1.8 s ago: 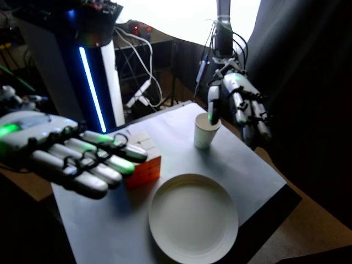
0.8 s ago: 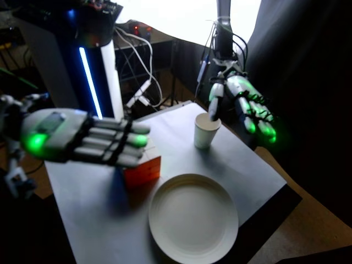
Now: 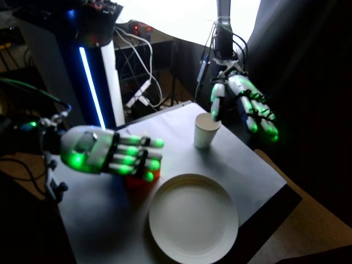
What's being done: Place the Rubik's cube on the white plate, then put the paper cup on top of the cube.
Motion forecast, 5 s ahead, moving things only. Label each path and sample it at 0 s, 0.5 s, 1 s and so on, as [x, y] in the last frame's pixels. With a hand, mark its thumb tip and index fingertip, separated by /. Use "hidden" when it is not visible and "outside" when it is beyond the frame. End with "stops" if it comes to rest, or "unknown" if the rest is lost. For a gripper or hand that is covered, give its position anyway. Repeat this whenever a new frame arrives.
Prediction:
Rubik's cube: [139, 161] [138, 158] [138, 156] [161, 168] [186, 186] [190, 200] [191, 206] stops
left robot hand: [129, 144]/[163, 144] [130, 143]/[157, 142] [131, 142]/[152, 140] [153, 152]/[178, 150] [176, 167]/[211, 166] [178, 177]/[224, 183] [182, 178]/[210, 171] [162, 169]/[170, 152] [112, 157]/[130, 153] [108, 159]/[136, 157] [106, 158]/[137, 157]
right robot hand: [215, 120]/[254, 132] [215, 120]/[254, 132] [215, 120]/[255, 133] [215, 121]/[255, 133] [215, 121]/[256, 132] [216, 121]/[257, 132] [214, 117]/[255, 127] [210, 110]/[254, 118] [205, 104]/[252, 110] [191, 105]/[231, 115] [189, 116]/[224, 129]

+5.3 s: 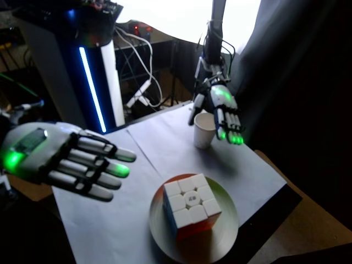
white paper cup: [206, 131] [205, 131] [203, 123] [202, 115] [202, 134] [203, 153] [203, 173] [202, 181] [199, 183] stops
right robot hand: [190, 125]/[222, 139] [193, 129]/[215, 143] [191, 121]/[212, 130] [189, 113]/[210, 117] [186, 131]/[210, 140] [184, 148]/[211, 164] [181, 166]/[211, 187] [181, 171]/[215, 209] [178, 170]/[220, 221] [176, 158]/[220, 201] [173, 131]/[220, 152]

